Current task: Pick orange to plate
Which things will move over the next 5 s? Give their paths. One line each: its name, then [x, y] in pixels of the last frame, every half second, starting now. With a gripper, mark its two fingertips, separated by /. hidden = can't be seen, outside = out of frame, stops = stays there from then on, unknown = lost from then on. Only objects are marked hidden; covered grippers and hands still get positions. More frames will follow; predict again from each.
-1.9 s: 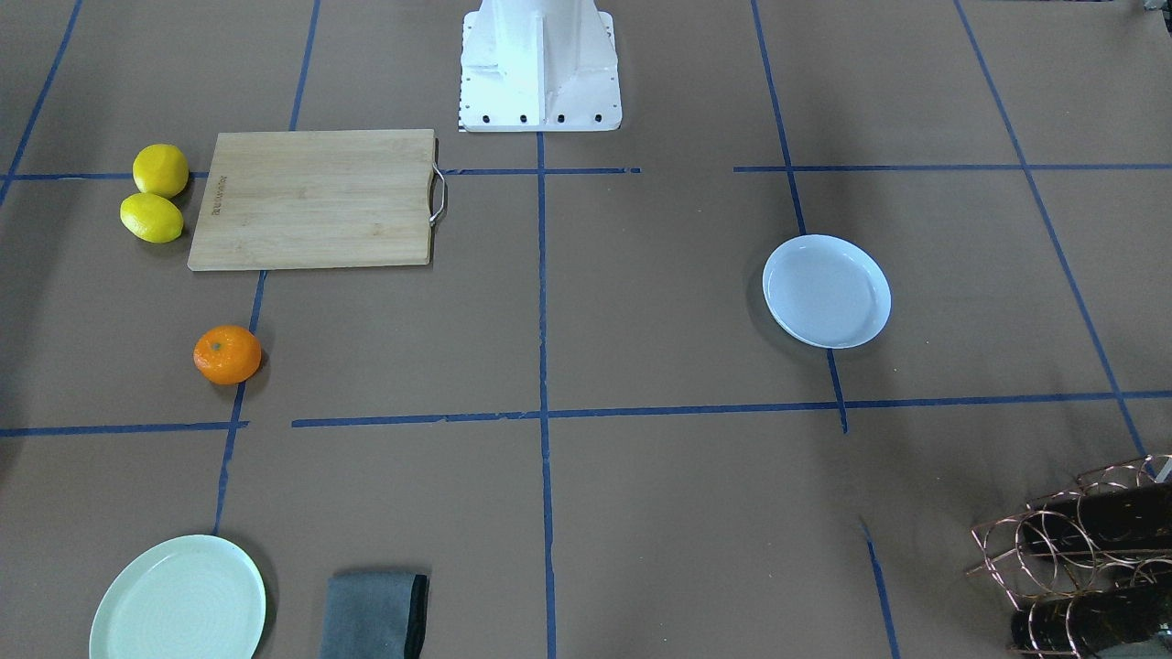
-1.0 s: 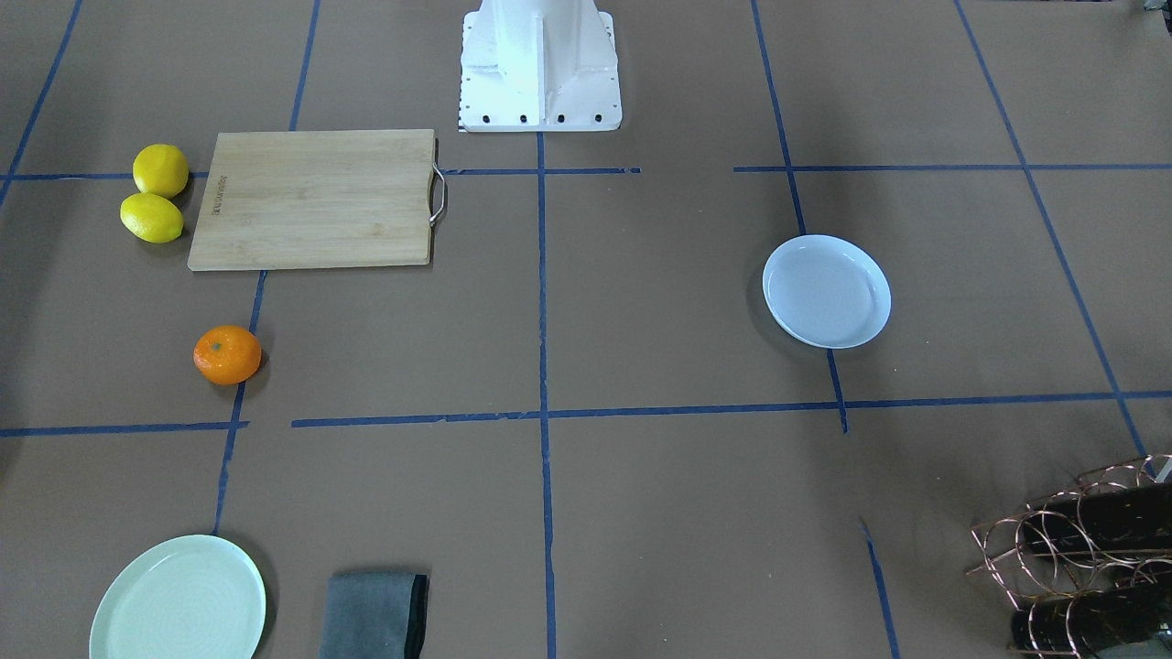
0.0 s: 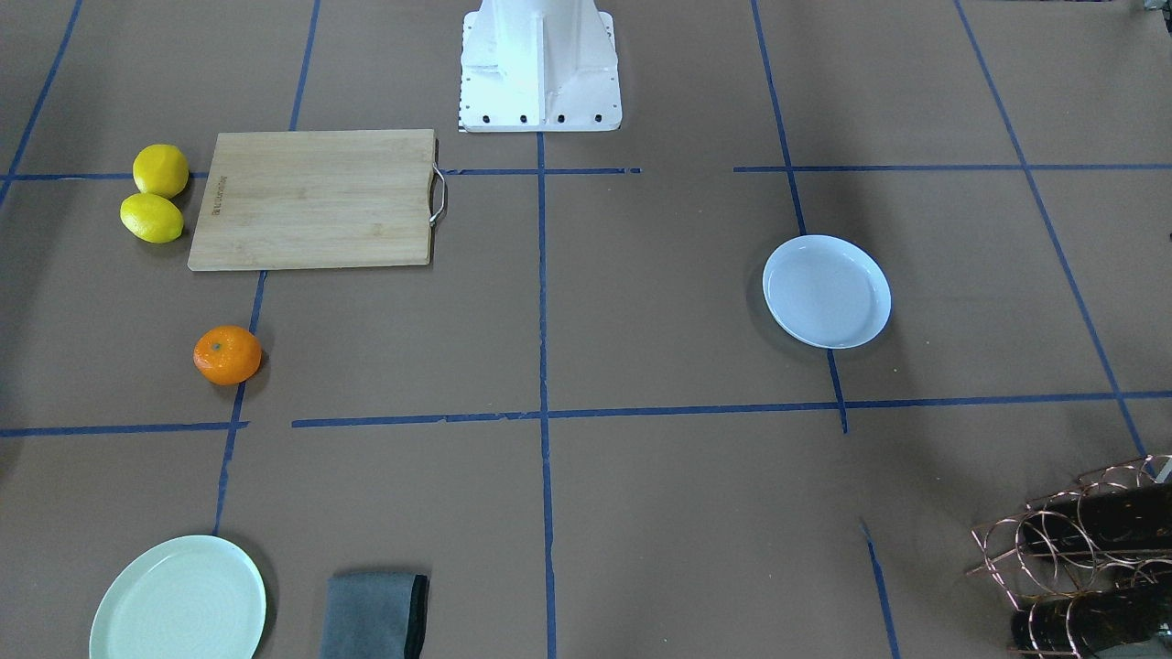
pale blue plate: [826, 291] [826, 291] [826, 291] [826, 291] [826, 291] [777, 294] [728, 298] [676, 309] [601, 323] [538, 335] [538, 335]
robot's left gripper: outside/[1162, 252] [1063, 312]/[999, 288] [932, 309]/[898, 302] [907, 307]/[876, 301] [888, 305]/[868, 301] [860, 302]/[860, 301] [765, 321]/[764, 320] [627, 341]/[626, 341] [600, 337]/[598, 337] [625, 337]/[590, 332] [793, 334]/[721, 314]

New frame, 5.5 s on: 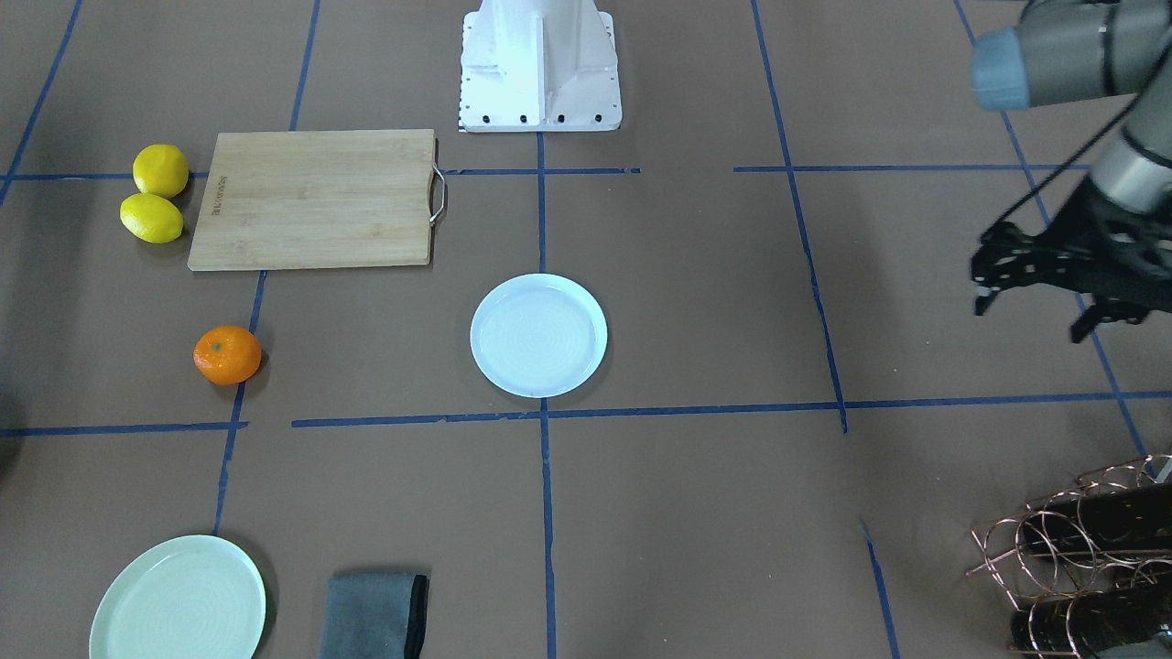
orange: [227, 355] [227, 355] [227, 355] [227, 355] [227, 355] [227, 355] [227, 355] [236, 357] [330, 349] [442, 340] [520, 337]
robot's left gripper: outside/[1087, 315] outside outside outside stops
robot's right gripper: outside [16, 314]/outside [177, 331]/[95, 354] [240, 337]/[165, 354] [245, 345]/[172, 360] [252, 346]/[180, 361] [260, 350]/[189, 365] [272, 356]/[212, 369] [396, 345]/[337, 355] [530, 346]/[472, 347] [563, 342]/[509, 340]

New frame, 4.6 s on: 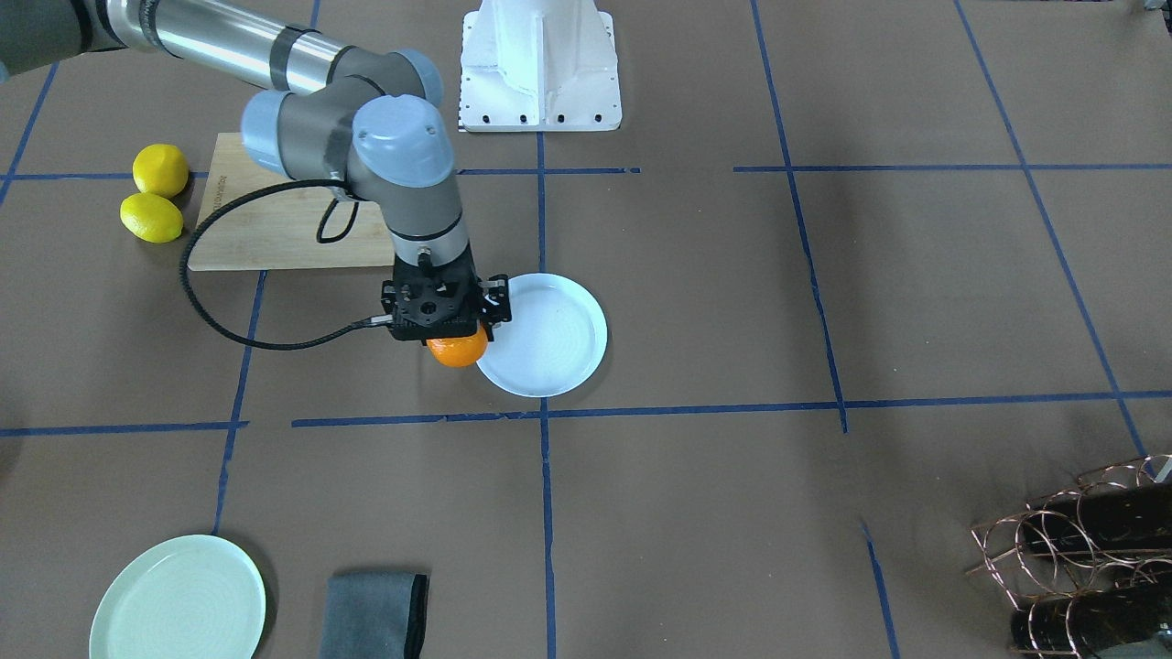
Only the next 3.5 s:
orange: [456, 339] [529, 337] [540, 331] stops
robot's right gripper: [539, 347]/[483, 347] [563, 341]/[509, 340] [570, 337]/[511, 336] [559, 351]/[490, 353] [380, 402]/[298, 418] [27, 426]/outside outside outside

